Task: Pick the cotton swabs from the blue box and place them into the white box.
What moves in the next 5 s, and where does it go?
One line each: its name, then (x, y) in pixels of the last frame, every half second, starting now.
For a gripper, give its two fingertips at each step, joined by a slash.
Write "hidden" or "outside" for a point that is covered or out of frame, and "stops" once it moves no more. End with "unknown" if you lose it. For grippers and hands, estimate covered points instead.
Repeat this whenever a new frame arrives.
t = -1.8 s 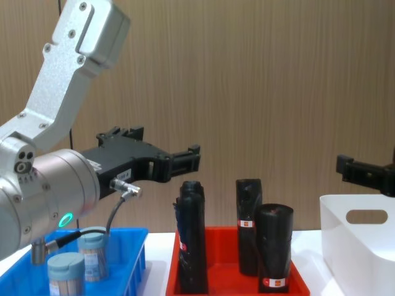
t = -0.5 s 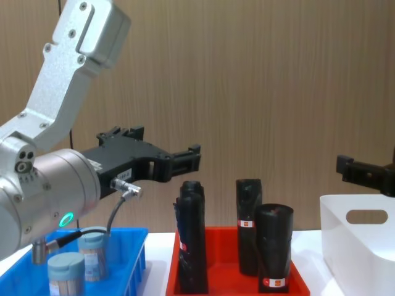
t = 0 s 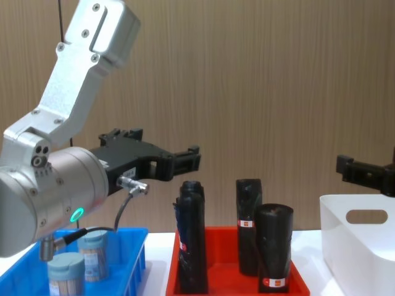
cotton swab jar with blue lid: (67, 279) (67, 279) (67, 279) (67, 279) (67, 279) (67, 279) (67, 279) (66, 279) (65, 272) (80, 234) (110, 196)
left gripper: (139, 135)/(195, 155) (96, 152)/(157, 166) (63, 191)/(118, 198) (51, 225)/(103, 229) (44, 246)/(95, 250) (42, 258)/(91, 262) (45, 260)/(93, 265) (52, 263)/(91, 267) (53, 255)/(87, 259) (66, 216)/(100, 220) (95, 176)/(129, 182)

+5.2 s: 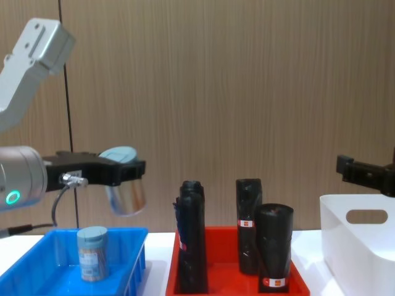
cotton swab jar with blue lid: (123, 181) (162, 168) (203, 172) (213, 186) (218, 194) (220, 189) stops
left gripper: (109, 161)/(141, 167) (150, 147)/(179, 154) (191, 149)/(219, 156) (202, 161)/(230, 170) (208, 168)/(235, 177) (209, 163)/(236, 171) stops
right gripper: (340, 164)/(394, 155) (340, 164)/(394, 155) (340, 164)/(394, 155) (340, 164)/(394, 155) (340, 164)/(394, 155) (340, 164)/(394, 155) (339, 164)/(394, 154) (334, 165)/(388, 153) (316, 168)/(364, 152) (290, 181)/(330, 159) (262, 201)/(297, 173)

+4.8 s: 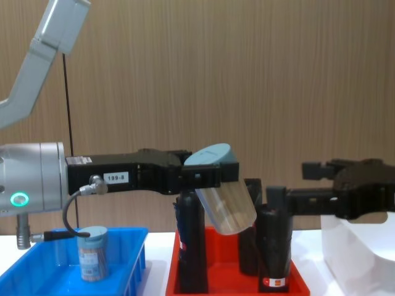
cotton swab jar with blue lid: (221, 189) (221, 189) (221, 189) (221, 189) (220, 189) (218, 189) (216, 186) (240, 184) (293, 178) (348, 172) (372, 169)
right gripper: (270, 197)/(306, 171) (248, 206)/(284, 177) (227, 216)/(261, 184) (209, 222)/(243, 187) (203, 220)/(231, 190) (203, 216)/(225, 193) (201, 213)/(224, 191) (225, 208)/(250, 187) (278, 199)/(304, 183) (332, 190)/(360, 178) (361, 193)/(388, 183)

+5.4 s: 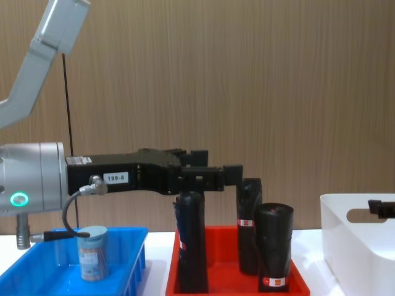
left gripper: (205, 158)/(239, 175) (203, 160)/(239, 176) (193, 160)/(235, 179) (181, 156)/(228, 175) (165, 148)/(216, 168) (150, 139)/(204, 159) (140, 134)/(197, 154) stops
right gripper: (372, 207)/(394, 197) (368, 207)/(394, 197) (353, 197)/(394, 184) (342, 180)/(393, 168) (340, 169)/(394, 159) (340, 164)/(394, 155) (339, 165)/(394, 155) (332, 173)/(386, 163) (314, 197)/(363, 185) (290, 223)/(335, 210) (270, 235)/(312, 220)

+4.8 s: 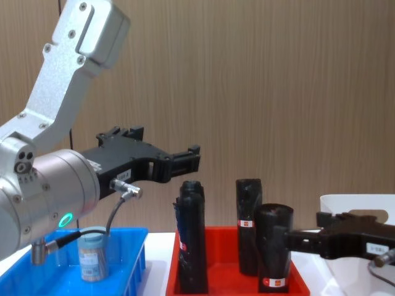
black garbage bag roll: (273, 257) (273, 256) (273, 256) (275, 256) (275, 250) (279, 219) (310, 154) (354, 131) (382, 163) (394, 222) (392, 244)
right gripper: (276, 235)/(320, 220) (261, 235)/(301, 219) (251, 233)/(286, 218) (248, 232)/(279, 219) (252, 221)/(283, 210) (261, 181)/(292, 172) (296, 115)/(327, 106) (339, 94)/(370, 88) (365, 123)/(394, 117) (373, 156)/(394, 149) (376, 162)/(394, 155)

